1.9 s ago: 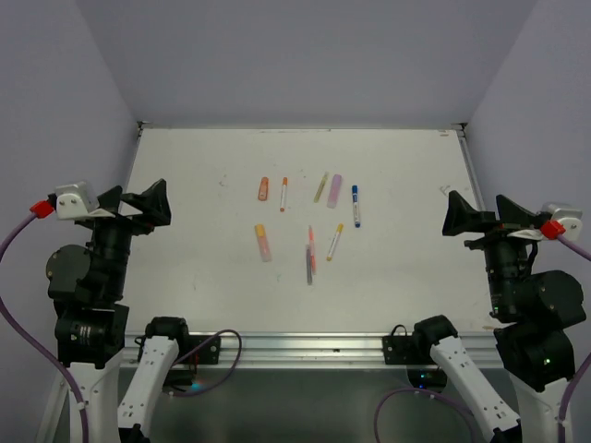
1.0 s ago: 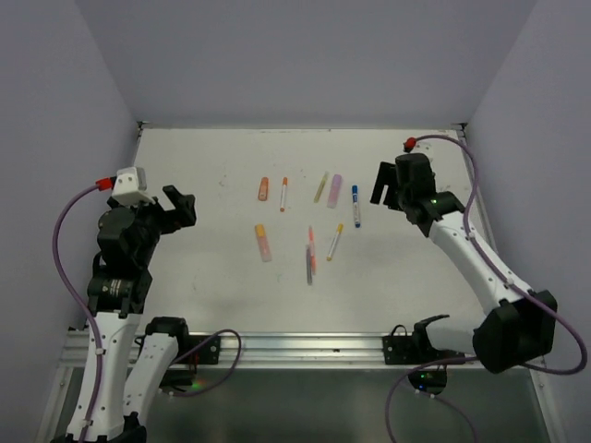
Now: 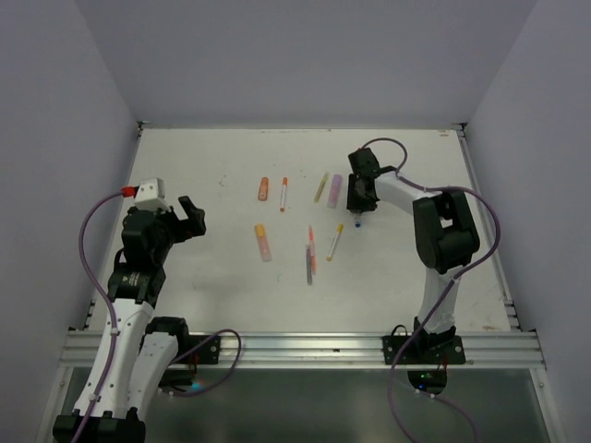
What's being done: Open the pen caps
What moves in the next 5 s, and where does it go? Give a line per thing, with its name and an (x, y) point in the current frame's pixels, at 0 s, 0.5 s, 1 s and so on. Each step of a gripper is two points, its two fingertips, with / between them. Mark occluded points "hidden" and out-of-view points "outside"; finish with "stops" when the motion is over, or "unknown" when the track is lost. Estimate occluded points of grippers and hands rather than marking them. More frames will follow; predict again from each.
white marker with blue label: (356, 208) (338, 199) (312, 211) (293, 227) (291, 226) (291, 226) (290, 224) (290, 223) (291, 224) (299, 223) (325, 222)
robot's left gripper: (169, 217)/(202, 211) (190, 212)/(219, 208) (246, 191)/(268, 191) (275, 197)/(296, 197) (279, 196)/(295, 196) (284, 198)/(293, 197) (289, 197)/(291, 197) (288, 193)/(291, 193) (284, 193)/(287, 193) (241, 147)/(244, 145) (225, 137)/(229, 136)
robot's right gripper: (353, 209)/(362, 210) (357, 209)/(360, 209) (300, 217)/(302, 216) (290, 228)/(292, 227) (289, 227)/(291, 226) (288, 228)/(290, 226) (281, 230)/(294, 223) (283, 226)/(286, 224) (283, 230)/(286, 227) (294, 255)/(297, 253) (319, 236)/(323, 234)

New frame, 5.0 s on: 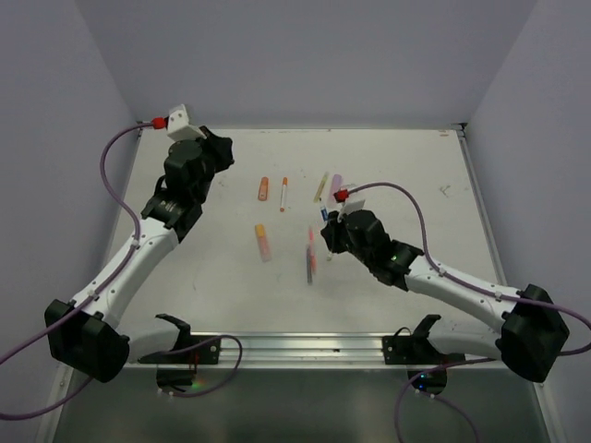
white marker with blue label: (327, 222) (385, 195) (395, 197) (393, 197) (392, 197) (391, 201) (390, 203) (389, 206) stops
robot's left gripper: (225, 141)/(228, 140) (199, 200)/(202, 199) (189, 211)/(193, 211) (183, 212)/(187, 211) (178, 210)/(191, 208) (178, 210)/(193, 208) (169, 201)/(198, 194) (149, 190)/(182, 179) (159, 203)/(191, 193) (165, 208)/(197, 200) (166, 209)/(198, 200)
robot's right gripper: (324, 230)/(328, 229) (382, 198)/(386, 199) (392, 202)/(396, 203) (390, 202)/(394, 203) (388, 201)/(392, 202) (387, 210)/(391, 211) (385, 211)/(393, 212) (383, 209)/(400, 211) (374, 190)/(405, 195) (332, 224)/(358, 224) (330, 242)/(344, 242)

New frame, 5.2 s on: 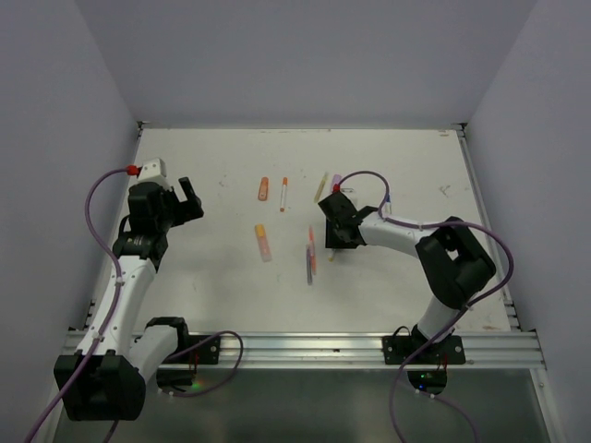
white marker with yellow end: (336, 243) (345, 248) (334, 243) (315, 234) (308, 231) (307, 231) (306, 229) (306, 227) (307, 219) (311, 233) (317, 256)
robot's left gripper: (167, 209)/(199, 200) (181, 207)/(211, 200) (245, 202)/(267, 201) (287, 207)/(307, 207) (297, 203)/(309, 202) (304, 203)/(307, 203) (304, 202)/(306, 202) (305, 199)/(307, 199) (303, 189)/(305, 188) (301, 181)/(303, 180) (230, 112)/(232, 110)
robot's right gripper: (332, 244)/(342, 244) (342, 248)/(344, 247) (320, 232)/(321, 231) (307, 227)/(309, 226) (304, 227)/(306, 226) (303, 228)/(305, 227) (295, 232)/(305, 226) (296, 224)/(299, 223) (297, 219)/(300, 217) (298, 213)/(301, 211) (311, 259)/(314, 257)

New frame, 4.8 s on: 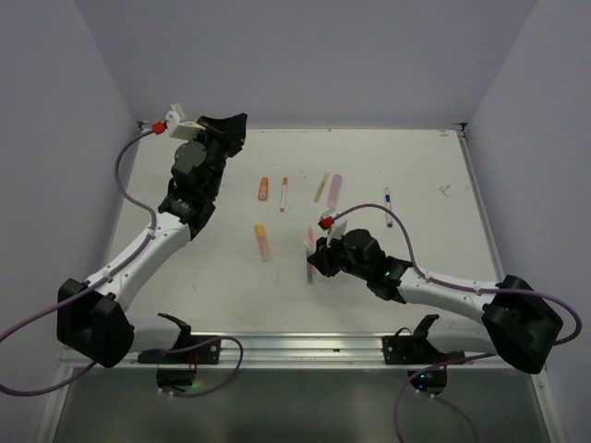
white marker with yellow end: (316, 257) (319, 255) (320, 253) (322, 252) (323, 251) (323, 251) (328, 248) (357, 230) (385, 212) (406, 197) (403, 202)
robot's left gripper: (243, 117)/(245, 115) (197, 132)/(200, 130) (163, 201)/(165, 199) (169, 213)/(173, 211) (171, 215)/(176, 213) (172, 211)/(175, 210) (171, 209)/(177, 207) (149, 180)/(169, 172) (166, 198)/(198, 190) (169, 204)/(201, 197) (168, 205)/(200, 197)
robot's right gripper: (308, 257)/(311, 255) (312, 256)/(315, 254) (312, 253)/(315, 251) (314, 251)/(317, 249) (315, 251)/(317, 249) (315, 250)/(318, 248) (316, 251)/(318, 249) (340, 221)/(344, 220) (399, 196)/(403, 197) (403, 206)/(406, 206) (398, 208)/(401, 208)

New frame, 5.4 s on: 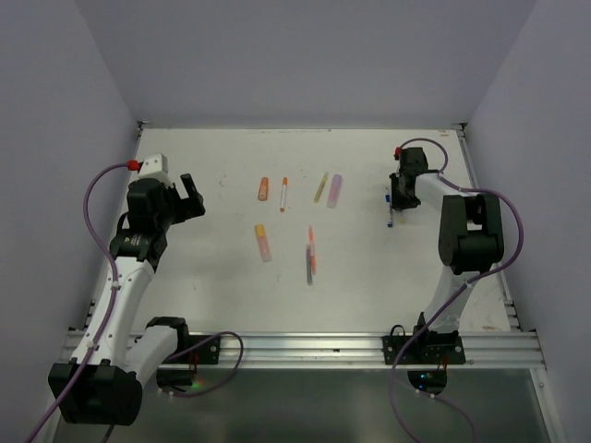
purple highlighter: (334, 192) (334, 192) (334, 192) (339, 195) (344, 198) (306, 219) (290, 231) (291, 232) (288, 229) stops
purple highlighter cap: (337, 180) (337, 180) (337, 180) hidden hidden (283, 215) (285, 217) (287, 218) (283, 215) stops
robot's left gripper: (168, 205)/(200, 197) (168, 205)/(200, 197) (169, 206)/(202, 199) (172, 207)/(204, 200) (187, 204)/(217, 199) (244, 204)/(267, 202) (270, 211)/(289, 208) (283, 213)/(291, 211) (284, 209)/(289, 209) (283, 200)/(287, 203) (289, 204)/(291, 208)
robot's right gripper: (396, 207)/(403, 207) (394, 198)/(411, 199) (337, 178)/(363, 178) (332, 194)/(348, 195) (341, 203)/(347, 203) (302, 226)/(309, 223) (290, 241)/(296, 237) (289, 238)/(295, 234) (284, 241)/(302, 230) (285, 246)/(301, 228) (279, 248)/(288, 231)

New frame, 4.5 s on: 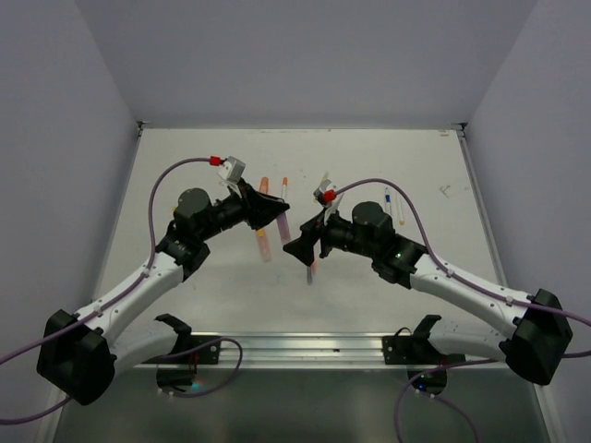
purple highlighter: (283, 226) (285, 228) (287, 229) (290, 230) (293, 227) (297, 238) (306, 258) (317, 238) (322, 234) (324, 233) (336, 222)
purple highlighter cap: (280, 211) (282, 214) (283, 215) (286, 216) (290, 211) (280, 185) (258, 148) hidden (196, 198) (196, 204) (196, 205)
robot's left gripper: (284, 201)/(288, 204) (289, 204)/(291, 209) (290, 206)/(291, 211) (292, 208)/(293, 213) (298, 202)/(299, 207) (278, 152)/(280, 158) (248, 134)/(253, 136) (198, 185)/(204, 184) (192, 196)/(198, 195) (189, 203)/(198, 201) (184, 195)/(202, 191)
robot's right gripper: (284, 247)/(300, 228) (279, 248)/(288, 232) (278, 245)/(281, 237) (281, 245)/(283, 241) (282, 241)/(284, 237) (288, 271)/(290, 267) (297, 267)/(299, 263) (313, 248)/(317, 245) (317, 245)/(321, 242) (319, 244)/(323, 241) (332, 235)/(337, 234)

